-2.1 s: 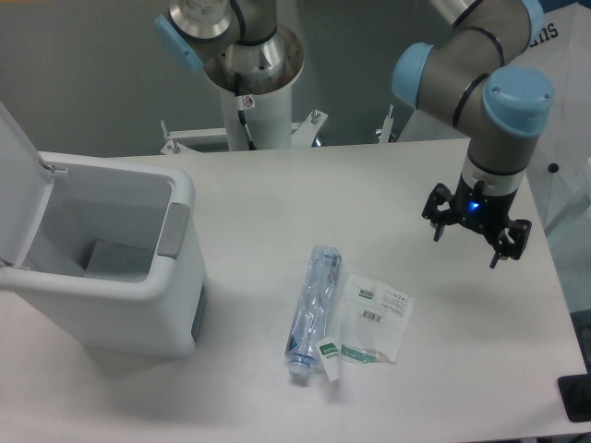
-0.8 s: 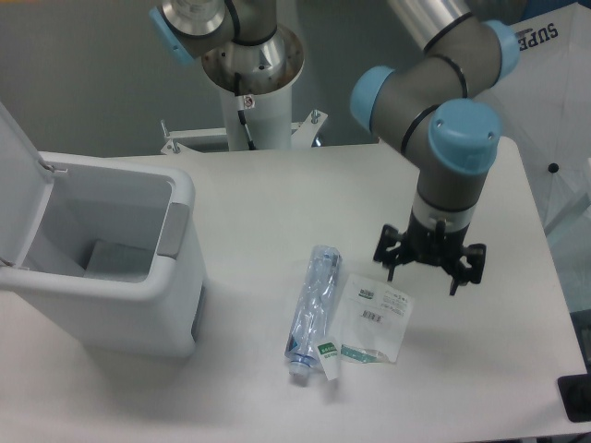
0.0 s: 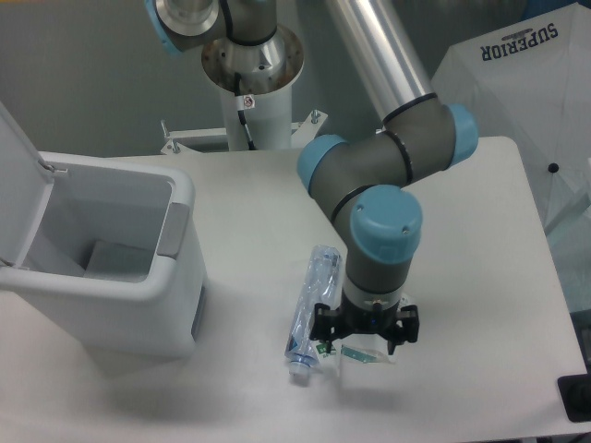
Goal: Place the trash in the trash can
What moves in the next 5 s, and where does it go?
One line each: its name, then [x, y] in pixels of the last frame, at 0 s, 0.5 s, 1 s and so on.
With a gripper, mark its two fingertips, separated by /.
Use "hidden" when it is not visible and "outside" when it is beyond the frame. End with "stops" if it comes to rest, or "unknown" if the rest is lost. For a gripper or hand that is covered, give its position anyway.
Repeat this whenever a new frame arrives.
white plastic wrapper: [371, 322] [371, 322] [371, 322] [371, 322] [371, 322] [371, 323] [383, 323] [408, 312] [427, 303] [404, 302] [330, 283]
gripper: [387, 350]/[330, 349] [366, 353]/[311, 350] [357, 357]/[310, 355] [356, 360]/[305, 359] [354, 368]/[311, 369] [338, 368]/[338, 368] [371, 357]/[371, 357] [424, 343]/[424, 343] [445, 321]/[445, 321] [420, 299]/[420, 299] [337, 267]/[337, 267]

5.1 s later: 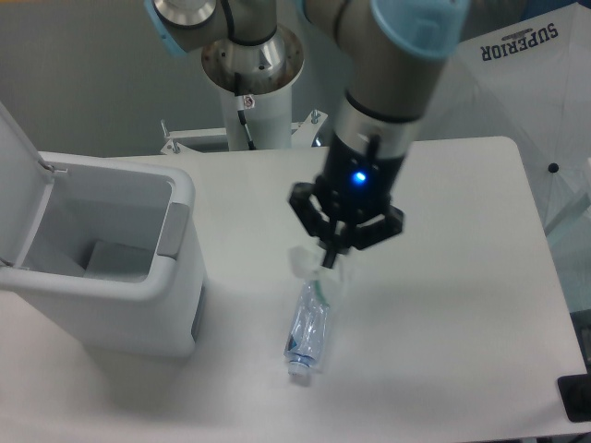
white plastic wrapper: [322, 281] [222, 234] [122, 191] [74, 191] [97, 228] [91, 253] stops
gripper: [327, 263]/[327, 263] [225, 196]/[225, 196] [96, 122]/[96, 122] [37, 114]/[33, 112] [106, 175]/[27, 124] [169, 189]/[86, 142] [316, 264]/[245, 235] [364, 323]/[303, 306] [362, 365]/[305, 350] [351, 369]/[297, 355] [334, 373]/[282, 358]

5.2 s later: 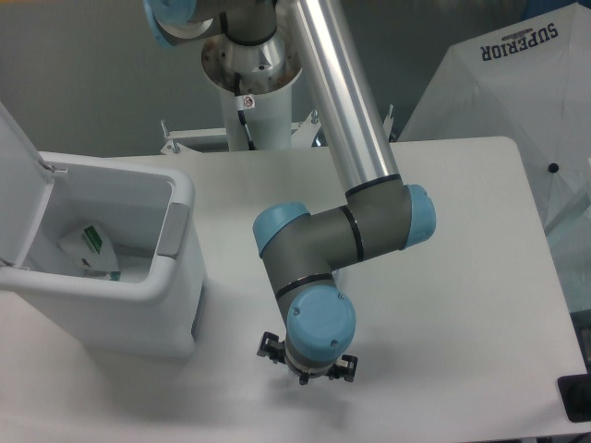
clear plastic bottle: [314, 310] [314, 310] [314, 310] [314, 310] [310, 310] [301, 313] [284, 313] [263, 307] [226, 271] [174, 215] [118, 209]
gripper: [330, 373]/[279, 358] [327, 373]/[282, 360] [323, 379]/[282, 369] [313, 376]/[287, 369] [305, 374]/[288, 369] [297, 371]/[283, 367] [283, 383]/[266, 379] [264, 358]/[246, 350] [242, 305]/[223, 293] [167, 230]/[149, 212] [60, 198]/[44, 179]

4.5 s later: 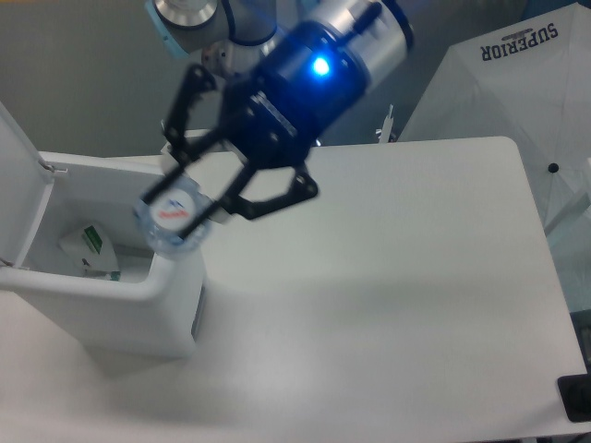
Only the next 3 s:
clear plastic bottle: [174, 215] [118, 209] [77, 206] [89, 215] [127, 272] [129, 277] [129, 280]
gripper: [167, 230]/[149, 212] [60, 198]/[44, 179] [36, 204]/[23, 186] [52, 212]/[40, 193] [85, 236]/[40, 166] [148, 238]/[95, 172] [284, 245]/[221, 189]

